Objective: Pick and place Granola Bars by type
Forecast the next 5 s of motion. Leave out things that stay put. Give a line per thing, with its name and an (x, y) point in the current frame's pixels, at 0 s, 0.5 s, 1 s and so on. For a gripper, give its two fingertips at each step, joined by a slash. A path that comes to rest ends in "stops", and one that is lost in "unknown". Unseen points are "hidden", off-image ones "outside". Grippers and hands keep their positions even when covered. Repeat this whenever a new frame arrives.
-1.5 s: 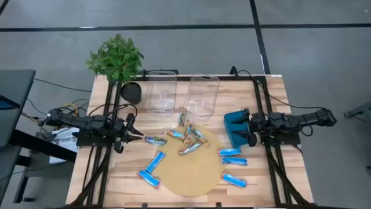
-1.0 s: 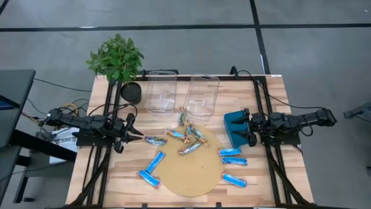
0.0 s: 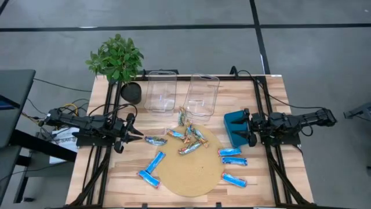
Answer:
robot's left gripper: (144, 136)/(143, 139) (144, 136)/(143, 137) (145, 120)/(144, 120) (144, 108)/(144, 109) (160, 126)/(161, 128) (156, 140)/(157, 142) (157, 135)/(157, 142) (155, 137)/(155, 144) (153, 137)/(154, 144) (155, 138)/(156, 141) (166, 121)/(168, 124)
robot's right gripper: (231, 132)/(230, 123) (231, 132)/(230, 123) (231, 132)/(230, 123) (235, 126)/(232, 118) (248, 104)/(243, 101) (227, 127)/(226, 118) (221, 130)/(220, 121) (221, 130)/(220, 121) (220, 130)/(220, 121) (220, 130)/(220, 121) (220, 127)/(220, 118)

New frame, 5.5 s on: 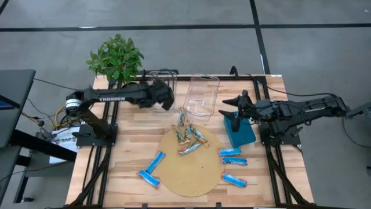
blue and silver granola bar: (234, 161) (234, 161) (234, 161) (234, 161) (234, 161) hidden hidden (206, 136) (202, 126) (197, 114) (197, 113)
robot's left gripper: (157, 90)/(160, 92) (153, 86)/(158, 89) (170, 92)/(175, 96) (193, 108)/(195, 115) (183, 117)/(183, 125) (181, 123)/(181, 131) (180, 123)/(180, 132) (180, 118)/(180, 127) (191, 115)/(193, 122) (195, 111)/(196, 118) (196, 109)/(197, 113)
robot's right gripper: (219, 110)/(222, 102) (219, 108)/(222, 100) (221, 125)/(223, 117) (238, 159)/(238, 151) (237, 169)/(237, 162) (234, 163)/(235, 157) (230, 164)/(230, 163) (209, 147)/(209, 147) (195, 125)/(195, 124) (194, 122)/(194, 121) (193, 122)/(193, 121)

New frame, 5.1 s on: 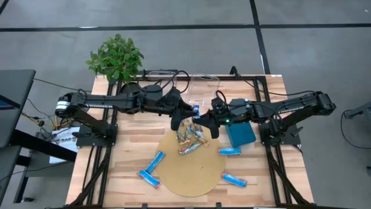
blue and silver granola bar: (197, 113) (196, 108) hidden hidden (165, 91) (164, 87) stops
robot's left gripper: (196, 109)/(197, 113) (196, 106)/(196, 107) (176, 88)/(176, 89) (158, 82)/(160, 83) (165, 96)/(168, 102) (154, 131)/(157, 137) (149, 152)/(153, 158) (155, 159)/(159, 165) (151, 160)/(155, 165) (155, 157)/(157, 160) (153, 118)/(155, 119)
robot's right gripper: (193, 121)/(193, 121) (192, 115)/(193, 112) (200, 103)/(205, 98) (201, 107)/(204, 102) (200, 116)/(202, 111) (212, 135)/(213, 130) (215, 139)/(216, 134) (218, 143)/(217, 138) (220, 147)/(219, 142) (219, 147)/(218, 141) (208, 122)/(209, 117)

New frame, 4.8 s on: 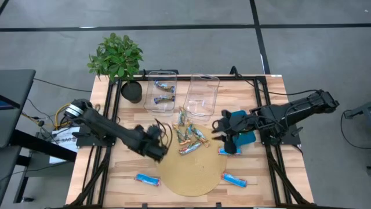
blue granola bar with red ends: (234, 180) (234, 180) (234, 180) (234, 180) (234, 180) (234, 180) (234, 180) (232, 176) (223, 157) (233, 136) (234, 130)
robot's left gripper: (154, 137)/(156, 138) (155, 97)/(156, 98) (158, 84)/(163, 87) (165, 94)/(170, 98) (183, 123)/(183, 130) (181, 140)/(179, 148) (178, 149)/(176, 157) (178, 149)/(175, 157) (181, 139)/(180, 147) (184, 132)/(184, 141) (183, 128)/(183, 137)
robot's right gripper: (212, 138)/(211, 132) (208, 106)/(210, 102) (209, 103)/(211, 99) (206, 115)/(207, 110) (226, 146)/(225, 142) (237, 174)/(237, 167) (233, 187)/(234, 178) (232, 181)/(234, 175) (219, 157)/(220, 156) (237, 129)/(238, 128) (236, 125)/(241, 123)

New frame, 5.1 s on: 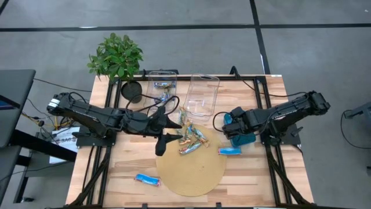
blue granola bar with red ends: (230, 152) (230, 152) hidden hidden (229, 152) (232, 139) (235, 127) (236, 129) stops
robot's left gripper: (182, 128)/(183, 136) (175, 130)/(176, 138) (169, 131)/(171, 138) (169, 131)/(171, 138) (169, 131)/(171, 138) (169, 130)/(172, 137) (170, 130)/(173, 137) (170, 130)/(173, 137) (156, 150)/(155, 157) (143, 166)/(140, 174) (147, 177)/(145, 185)
robot's right gripper: (236, 126)/(241, 122) (225, 144)/(229, 137) (232, 157)/(232, 149) (231, 155)/(230, 147) (228, 155)/(227, 150) (219, 142)/(219, 142) (236, 121)/(236, 121) (238, 124)/(241, 121) (218, 137)/(221, 130) (215, 148)/(218, 141) (214, 148)/(216, 142)

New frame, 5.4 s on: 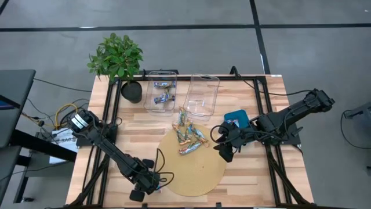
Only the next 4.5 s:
blue granola bar with red ends: (150, 182) (152, 182) (160, 169) (174, 139) (183, 131) (193, 122) (193, 120) (207, 127) (230, 132) (240, 132)
robot's left gripper: (147, 183)/(145, 188) (146, 186)/(146, 186) (157, 172)/(157, 172) (175, 137)/(175, 137) (188, 126)/(188, 126) (192, 125)/(192, 125) (193, 121)/(193, 121) (189, 117)/(191, 121) (186, 141)/(184, 146) (185, 140)/(184, 144)
robot's right gripper: (214, 148)/(216, 143) (214, 148)/(216, 143) (211, 146)/(213, 143) (205, 127)/(208, 125) (199, 119)/(203, 117) (196, 117)/(198, 114) (195, 114)/(196, 113) (201, 125)/(202, 124) (233, 128)/(234, 127) (237, 123)/(240, 121)

